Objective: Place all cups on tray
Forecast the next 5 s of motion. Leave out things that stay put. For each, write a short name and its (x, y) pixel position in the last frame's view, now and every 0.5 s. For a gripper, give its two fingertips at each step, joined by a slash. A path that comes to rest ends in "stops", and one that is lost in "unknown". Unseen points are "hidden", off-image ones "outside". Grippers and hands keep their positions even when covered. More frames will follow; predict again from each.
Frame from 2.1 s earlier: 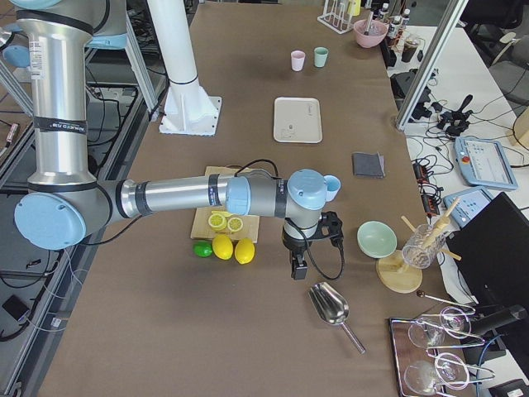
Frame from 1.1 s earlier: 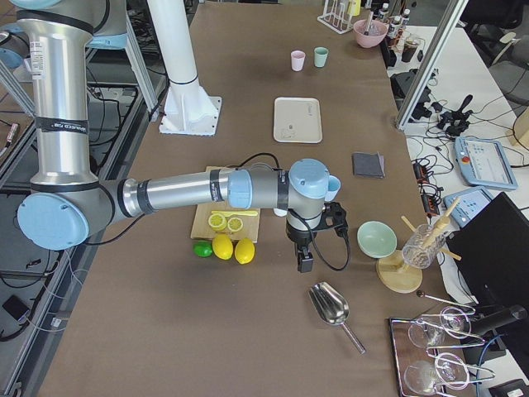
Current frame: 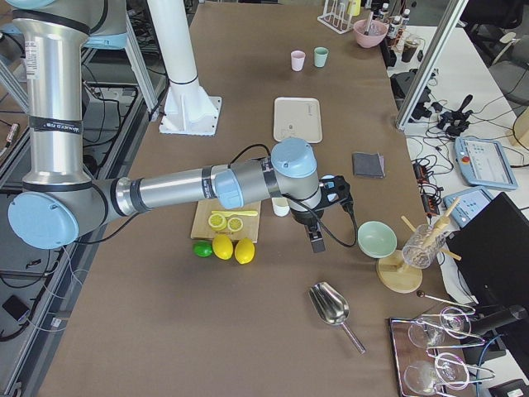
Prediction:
green cup: (321, 57) (321, 57) (321, 57) (321, 57) (321, 57) (321, 58) (323, 62) (324, 66) (315, 84) (310, 96) (310, 99)
robot's left gripper: outside outside (331, 6)/(325, 13) (328, 31)/(324, 38) (324, 41)/(322, 46) (321, 47)/(320, 49) (327, 45)/(327, 45) (326, 51)/(326, 51) (314, 75)/(314, 75) (308, 88)/(308, 88) (312, 82)/(312, 85)
robot's right gripper: (311, 220)/(319, 248) (321, 195)/(329, 220) (328, 171)/(331, 194) (327, 161)/(329, 182) (326, 160)/(327, 180) (325, 162)/(326, 182) (326, 165)/(328, 185) (334, 173)/(335, 189) (339, 180)/(340, 196) (336, 181)/(338, 196) (331, 183)/(333, 199)

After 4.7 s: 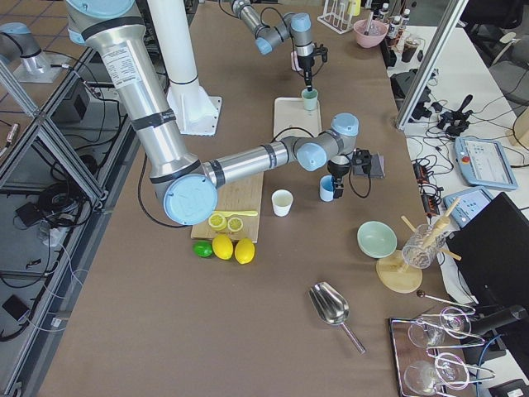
blue cup: (329, 189) (329, 189) (330, 179) (329, 166) (322, 141) (317, 128) (313, 126) (309, 124) hidden hidden hidden
robot's left gripper: (309, 88)/(309, 89) (318, 68)/(317, 74) (325, 44)/(324, 51) (324, 26)/(322, 33) (316, 23)/(313, 31) (313, 24)/(310, 32) (310, 28)/(307, 37) (305, 35)/(302, 44) (302, 45)/(299, 52) (297, 51)/(296, 52) (296, 49)/(296, 49)
robot's right gripper: (334, 181)/(336, 197) (329, 185)/(330, 200) (329, 188)/(329, 190) (331, 169)/(331, 169) (325, 141)/(325, 142) (312, 123)/(312, 124) (306, 121)/(306, 122) (308, 113)/(305, 122) (315, 101)/(311, 116) (319, 118)/(317, 135) (312, 140)/(311, 157)

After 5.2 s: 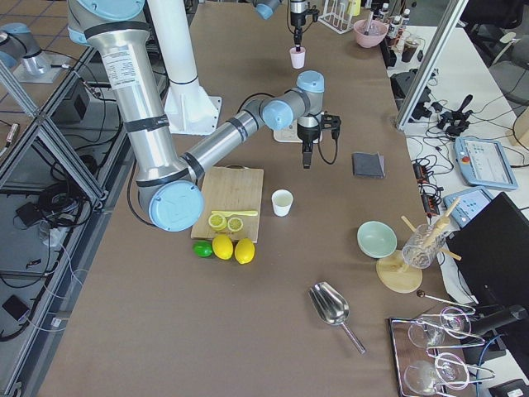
pink cup: (298, 58) (293, 77) (289, 92) (290, 99) (290, 99) (290, 99) (290, 99) hidden hidden hidden hidden
cream cup: (282, 203) (282, 203) (282, 203) (282, 203) (282, 203) (283, 199) (287, 185) (294, 155) (291, 127) (288, 125) (287, 124)
robot's left gripper: (296, 49)/(296, 50) (289, 71)/(289, 71) (289, 84)/(289, 85) (288, 84)/(288, 89) (293, 72)/(291, 81) (293, 71)/(291, 80) (294, 67)/(292, 76) (299, 51)/(295, 60) (304, 38)/(300, 47) (307, 33)/(302, 42) (311, 22)/(306, 30)
robot's right gripper: (308, 149)/(307, 166) (296, 169)/(296, 188) (291, 182)/(292, 201) (284, 192)/(284, 212) (286, 198)/(285, 216) (283, 201)/(283, 212) (283, 196)/(283, 196) (295, 160)/(295, 160) (290, 129)/(290, 129) (285, 124)/(285, 124) (289, 114)/(287, 124)

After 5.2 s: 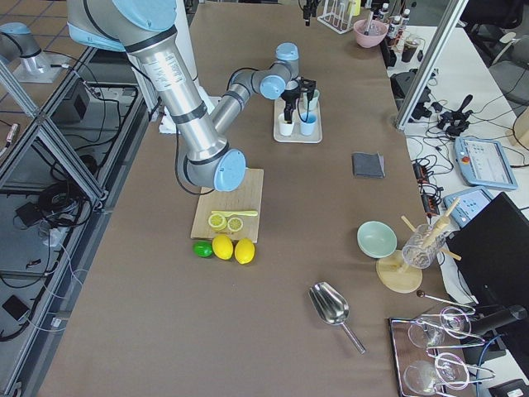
robot's left gripper: (312, 14)/(306, 23) outside outside outside outside outside outside stops
robot's right gripper: (294, 110)/(290, 123) (313, 119)/(311, 136) (329, 156)/(334, 175) (303, 219)/(308, 243) (280, 256)/(280, 283) stops

